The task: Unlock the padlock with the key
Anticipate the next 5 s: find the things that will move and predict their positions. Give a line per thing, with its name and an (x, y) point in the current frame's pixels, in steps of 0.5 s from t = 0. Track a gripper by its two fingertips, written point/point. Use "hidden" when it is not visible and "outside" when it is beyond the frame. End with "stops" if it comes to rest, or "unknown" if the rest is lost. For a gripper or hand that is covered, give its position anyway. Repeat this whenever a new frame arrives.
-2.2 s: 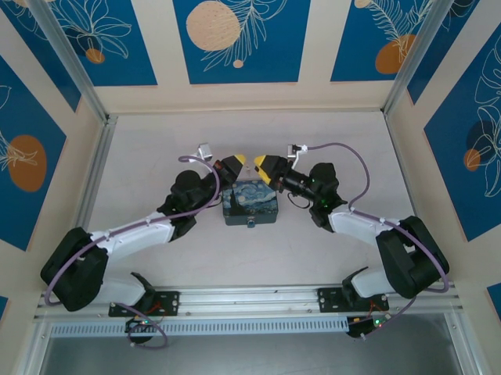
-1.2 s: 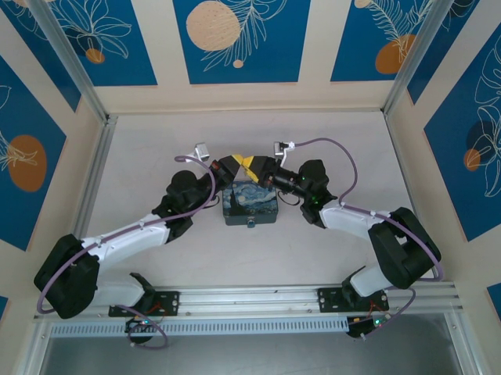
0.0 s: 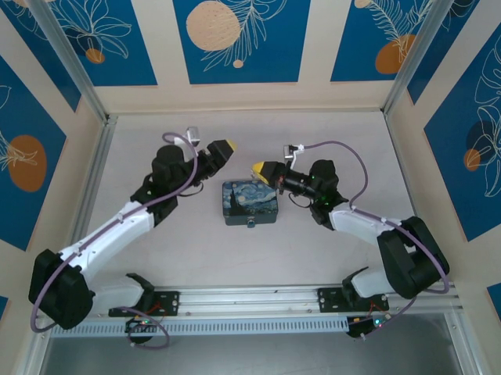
small silver key: (253, 174) (257, 174) (259, 173) (261, 173) (262, 173) (263, 173) (264, 172) (265, 171) (265, 171) (265, 170) (265, 176)
robot's left gripper: (226, 154)/(234, 146) (252, 169)/(257, 165) (259, 170)/(262, 167) (259, 173)/(262, 170) (262, 171)/(262, 171) (263, 171)/(263, 171) (261, 169)/(261, 169) (262, 167)/(262, 167) (262, 166)/(262, 166) (262, 166)/(262, 166) (251, 172)/(261, 163)
robot's right gripper: (254, 167)/(254, 167) (263, 171)/(263, 172) (263, 171)/(263, 171) (265, 169)/(265, 169) (265, 169)/(265, 169) (273, 166)/(274, 174) (274, 163)/(275, 169) (266, 164)/(266, 167) (265, 166)/(265, 168) (266, 168)/(266, 168) (270, 172)/(270, 172)

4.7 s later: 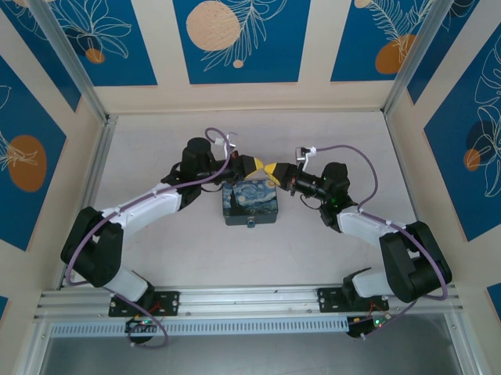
blue painted tin box: (250, 202) (250, 202) (250, 202) (252, 200) (257, 195) (262, 190) stops
small silver key: (265, 170) (265, 180) (266, 190) (266, 196) hidden hidden hidden hidden hidden hidden hidden
robot's left gripper: (262, 166)/(262, 166) (237, 175)/(252, 167) (226, 240)/(246, 241) (236, 227)/(253, 231) (252, 215)/(267, 219) (262, 213)/(276, 217) (264, 212)/(278, 215) (268, 211)/(281, 211) (264, 210)/(275, 208) (267, 212)/(278, 211) (268, 210)/(280, 209)
robot's right gripper: (266, 168)/(266, 168) (276, 176)/(276, 176) (274, 188)/(274, 189) (268, 196)/(268, 196) (266, 197)/(267, 197) (276, 185)/(276, 185) stops

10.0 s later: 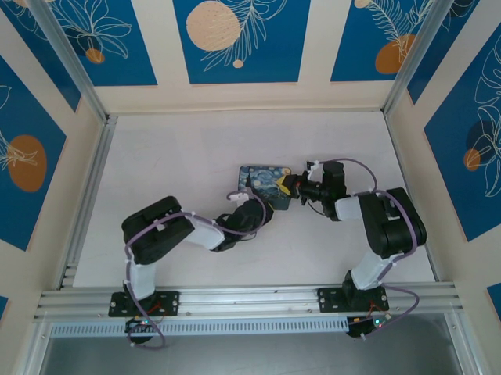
blue painted tin box: (265, 187) (256, 190) (248, 194) stops
small silver key: hidden hidden (276, 216) (269, 215) (265, 213) (263, 211) (260, 207) (258, 205) stops
robot's left gripper: (269, 209)/(270, 208) (261, 204)/(262, 203) (250, 203)/(251, 202) stops
robot's right gripper: (278, 181)/(278, 182) (287, 186)/(287, 187) (278, 215)/(279, 216) (272, 215)/(273, 215) (268, 212)/(268, 212) (267, 210)/(268, 211) (264, 206)/(264, 206) stops

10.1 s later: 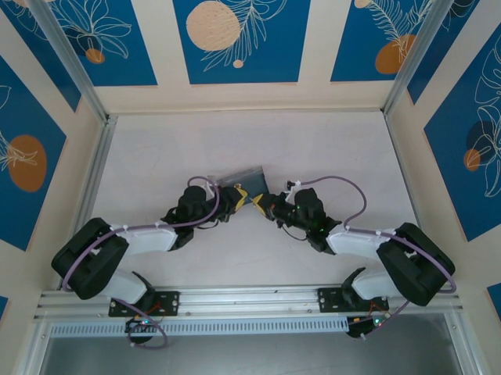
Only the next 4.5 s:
small padlock: (242, 189) (239, 187) (239, 186) (239, 185) (239, 184) (242, 184) (243, 184) (242, 185) (246, 196) (248, 200)
robot's left gripper: (246, 196)/(246, 195) (244, 194)/(244, 193) (243, 193)/(243, 193) (243, 193)/(243, 192) (244, 190)/(244, 189) (247, 190)/(247, 189) (248, 190)/(248, 189) (247, 193)/(248, 192) (247, 202)/(247, 201) (250, 207)/(251, 206)
robot's right gripper: (255, 199)/(256, 200) (254, 195)/(254, 195) (252, 195)/(252, 195) (252, 194)/(253, 194) (254, 190)/(254, 190) (257, 190)/(257, 190) (254, 190)/(254, 191) (251, 186)/(254, 193) (269, 189)/(278, 200) (261, 215)/(272, 210)

